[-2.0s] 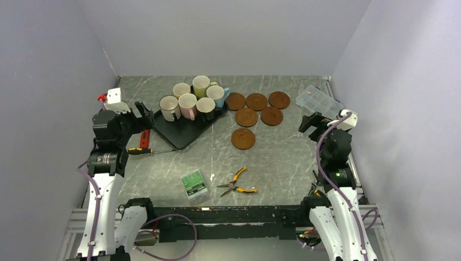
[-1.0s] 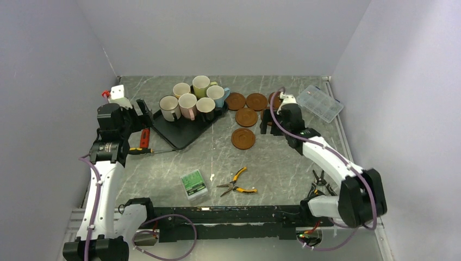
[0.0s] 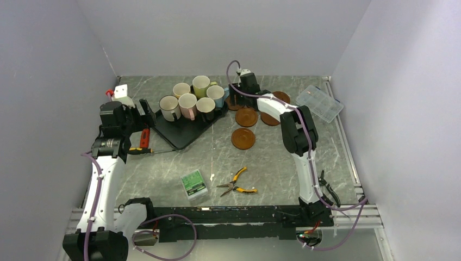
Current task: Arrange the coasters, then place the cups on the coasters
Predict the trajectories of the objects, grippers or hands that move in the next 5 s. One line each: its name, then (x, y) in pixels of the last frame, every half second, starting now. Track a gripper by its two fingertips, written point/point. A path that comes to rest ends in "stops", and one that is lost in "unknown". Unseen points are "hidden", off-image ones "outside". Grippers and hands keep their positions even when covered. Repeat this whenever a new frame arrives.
brown round coaster: (235, 102) (235, 102) (236, 102) (240, 106) (249, 112) (250, 113) (250, 113) (250, 113) (248, 113) (245, 112) (242, 112)
brown round coaster: (246, 118) (247, 118) (247, 118) (253, 121) (260, 129) stops
robot's right gripper: (231, 102)/(243, 100) (228, 104)/(240, 102) (232, 106)/(243, 105) (239, 107)/(249, 106) (245, 116)/(256, 115) (239, 120)/(250, 118) (235, 117)/(246, 114) (238, 116)/(250, 114) (234, 115)/(246, 112) (230, 113)/(240, 111) (226, 115)/(238, 111)

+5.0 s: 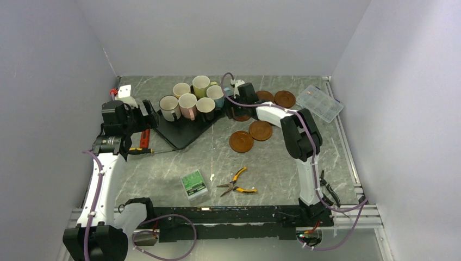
brown round coaster: (264, 99) (264, 99) (264, 99) (264, 99) (263, 106) (262, 113) (262, 117) (260, 120) stops
brown round coaster: (261, 130) (261, 130) (261, 130) (261, 130) (261, 130) (263, 134) (264, 137) (264, 140) stops
brown round coaster: (274, 115) (274, 115) (274, 115) (274, 115) (278, 119) (282, 123) stops
robot's right gripper: (227, 115)/(239, 111) (245, 101)/(258, 99) (251, 102)/(262, 101) (251, 101)/(261, 100) (251, 108)/(261, 108) (252, 117)/(262, 117) (251, 121)/(260, 120) (248, 124)/(257, 123) (247, 124)/(257, 123) (252, 121)/(266, 122) (253, 136)/(268, 138)

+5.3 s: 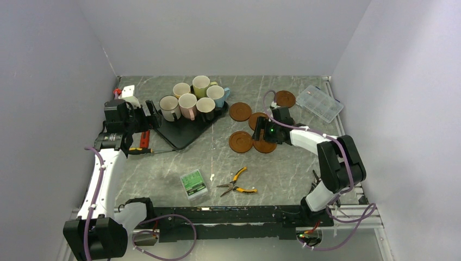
brown round coaster: (264, 143) (269, 142) (274, 139) (278, 137) stops
brown round coaster: (284, 125) (284, 125) (285, 123) (287, 120) (287, 120) (287, 120) (287, 120) (288, 120) (290, 121) (293, 123) (304, 135)
robot's right gripper: (252, 138)/(267, 140) (256, 136)/(272, 139) (263, 133)/(278, 137) (265, 129)/(281, 133) (265, 128)/(281, 133) (270, 109)/(286, 113) (272, 111)/(287, 115) (276, 114)/(287, 117) (277, 117)/(288, 118) (283, 122)/(291, 123) (293, 131)/(300, 133)

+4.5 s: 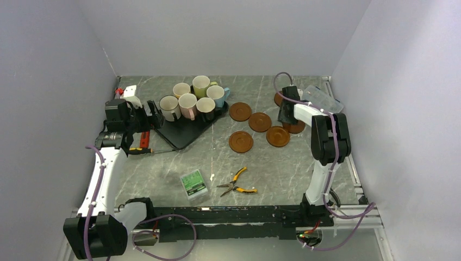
brown round coaster: (293, 123) (304, 135) (303, 142) (302, 148) stops
robot's right gripper: (283, 122)/(291, 123) (293, 131)/(300, 134) (294, 140)/(302, 143) (289, 143)/(298, 147) (288, 143)/(297, 147) (286, 142)/(295, 147) (287, 138)/(300, 143) (255, 143)/(272, 142) (236, 159)/(254, 154) (234, 156)/(251, 152) (235, 153)/(250, 150)

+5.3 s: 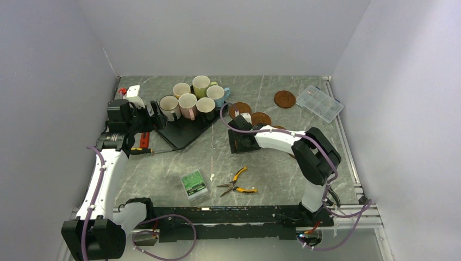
brown round coaster: (285, 99) (285, 99) (285, 99) (285, 99) (285, 99) (285, 99) (285, 99) (285, 99) (285, 99) (285, 101) (286, 109)
robot's right gripper: (235, 150)/(251, 148) (236, 145)/(251, 143) (236, 142)/(250, 140) (235, 141)/(250, 139) (235, 141)/(250, 139) (236, 136)/(253, 134) (257, 107)/(274, 108) (266, 94)/(280, 96) (269, 98)/(282, 100) (269, 98)/(283, 100) (271, 108)/(284, 111)

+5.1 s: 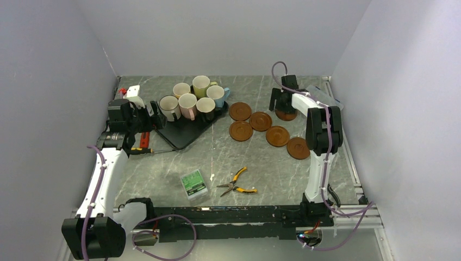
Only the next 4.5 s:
brown round coaster: (286, 111) (292, 119) (294, 123) (295, 126) (295, 127) stops
robot's right gripper: (272, 110)/(285, 113) (279, 116)/(293, 120) (282, 120)/(296, 124) (282, 122)/(296, 127) (283, 124)/(297, 129) (283, 125)/(297, 131) (282, 122)/(298, 127) (281, 115)/(296, 120) (284, 118)/(299, 123) (286, 123)/(300, 129)

